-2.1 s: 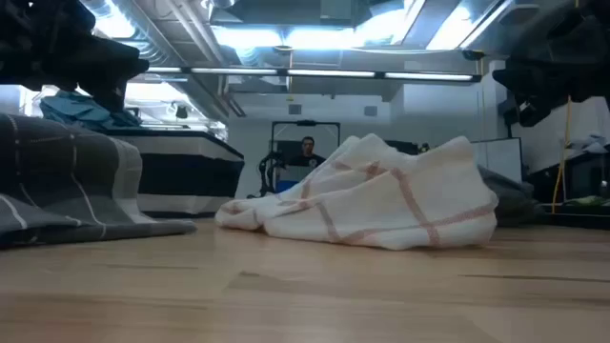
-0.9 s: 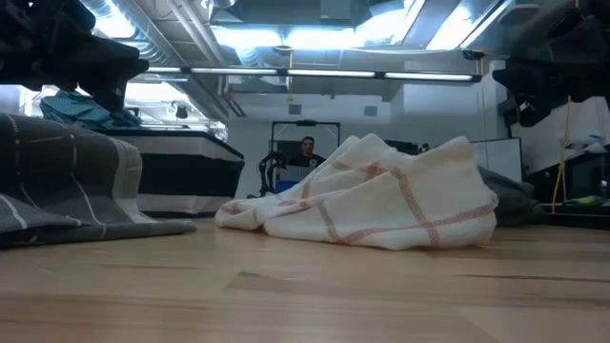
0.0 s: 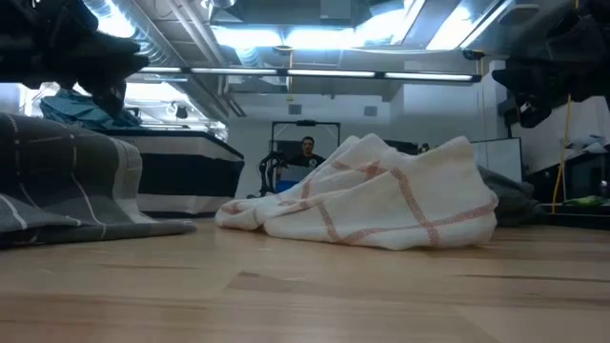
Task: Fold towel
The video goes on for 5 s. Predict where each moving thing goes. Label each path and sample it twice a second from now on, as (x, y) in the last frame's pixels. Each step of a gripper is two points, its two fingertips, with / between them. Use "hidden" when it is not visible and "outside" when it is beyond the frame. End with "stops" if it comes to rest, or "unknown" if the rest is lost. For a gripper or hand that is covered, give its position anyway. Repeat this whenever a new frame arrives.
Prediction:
left gripper: (149, 61)/(140, 48) (144, 10)/(99, 14) (152, 1)/(106, 5) (164, 0)/(123, 0) (209, 1)/(174, 0) (152, 10)/(142, 4) (138, 16)/(124, 18) stops
right gripper: (493, 75)/(505, 63) (481, 88)/(489, 64) (481, 60)/(487, 39) (479, 28)/(485, 13) (432, 31)/(437, 18) (389, 65)/(397, 48) (274, 85)/(271, 60) (189, 127)/(178, 109) (160, 153)/(151, 139) (146, 173)/(140, 156) (139, 191)/(138, 162)

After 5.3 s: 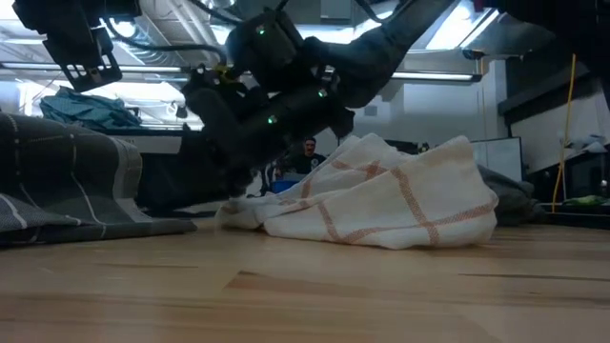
gray checked towel: (71, 183) (71, 183) (71, 183) (67, 179) (71, 157) (116, 139) (155, 124) (166, 127) (177, 129) (186, 133) (188, 139)
white towel with red stripes: (379, 198) (379, 198) (379, 198) (378, 198) (378, 198) (386, 199) (393, 199) stops
right gripper: (135, 201)/(136, 166) (124, 206)/(132, 169) (112, 212)/(127, 171) (112, 204)/(116, 197) (172, 99)/(174, 92) outside outside outside outside outside outside

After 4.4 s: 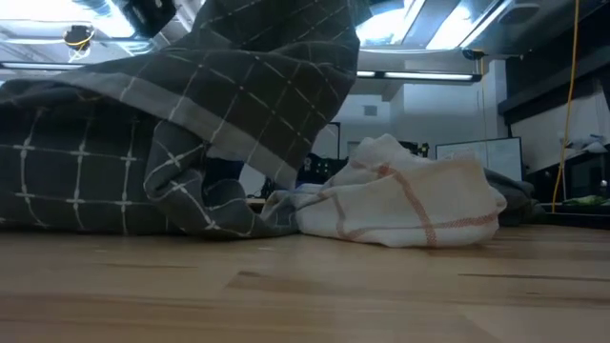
gray checked towel: (186, 131) (188, 138) (190, 144) (179, 134) (213, 112) (300, 121) (311, 138) (307, 137) (303, 140) (226, 134) (162, 120)

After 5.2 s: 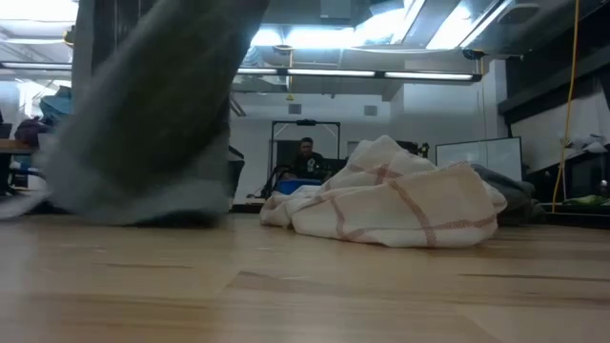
gray checked towel: (152, 114) (200, 109) (201, 105) (200, 106) (210, 108) (185, 108) (235, 99) (252, 98) (268, 110) (284, 128) (299, 145)

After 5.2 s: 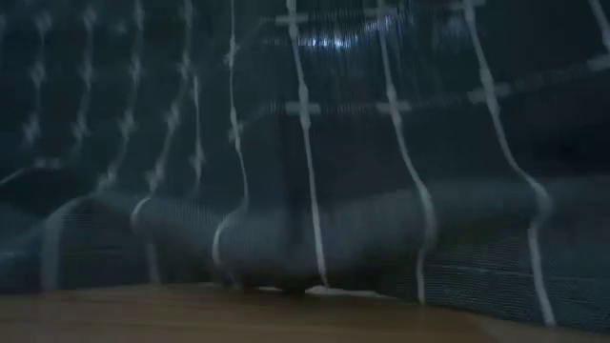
gray checked towel: (305, 152) (269, 157) (249, 151) (253, 144) (269, 155) (299, 161) (329, 167) (317, 167) (295, 163) (258, 181) (239, 205)

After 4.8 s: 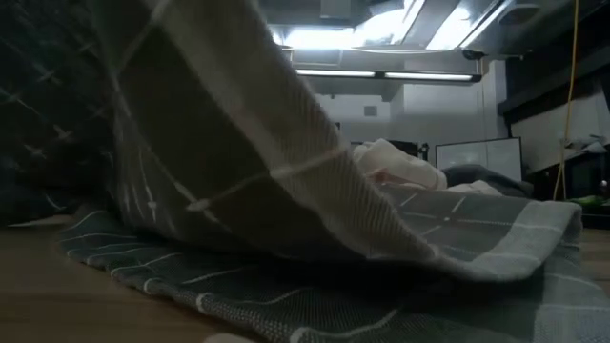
gray checked towel: (234, 195) (248, 219) (238, 219) (248, 205) (260, 193) (281, 181) (291, 171) (295, 171) (305, 195) stops

